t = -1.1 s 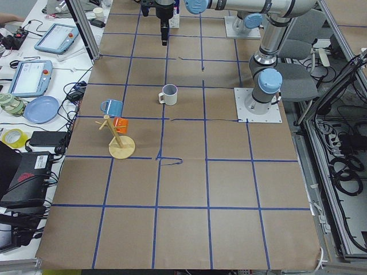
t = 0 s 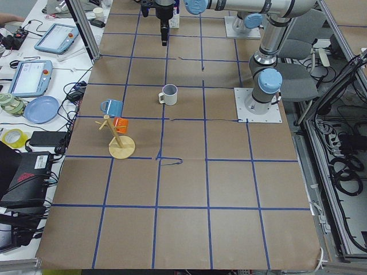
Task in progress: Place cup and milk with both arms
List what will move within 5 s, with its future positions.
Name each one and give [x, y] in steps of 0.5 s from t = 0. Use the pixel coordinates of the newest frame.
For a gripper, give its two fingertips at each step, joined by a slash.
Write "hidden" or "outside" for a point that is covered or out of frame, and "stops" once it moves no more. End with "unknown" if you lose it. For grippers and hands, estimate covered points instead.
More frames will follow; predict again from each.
white mug: [169, 95] [169, 95] [169, 95] [169, 95] [169, 95] [169, 95] [169, 95] [168, 90] [166, 74] [163, 59] [163, 53]
left gripper: [165, 46]/[165, 42] [165, 46]/[165, 42] [165, 46]/[165, 42] [165, 61]/[165, 56] [166, 80]/[166, 75] [167, 99]/[167, 93] [167, 101]/[167, 95] [167, 97]/[167, 91] [166, 80]/[164, 75] [165, 63]/[162, 59] [165, 56]/[162, 52]

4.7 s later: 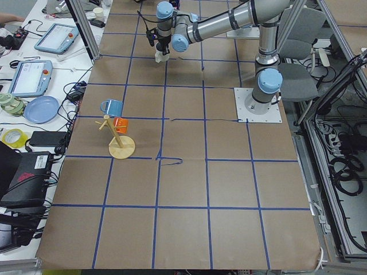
blue and white milk carton: [174, 13] hidden hidden hidden [170, 39] stops
left gripper: [164, 55]/[161, 52] [166, 57]/[163, 52] [168, 58]/[164, 53] [166, 59]/[163, 54] [159, 58]/[159, 54] [158, 56]/[159, 52] [158, 53]/[160, 49] [159, 51]/[160, 47] [160, 49]/[161, 45] stops
right gripper: [174, 7]/[174, 3] [174, 11]/[174, 7] [173, 16]/[173, 12] [172, 21]/[172, 17] [171, 28]/[171, 24] [170, 28]/[170, 23] [170, 26]/[170, 22] [170, 25]/[170, 21] outside outside outside

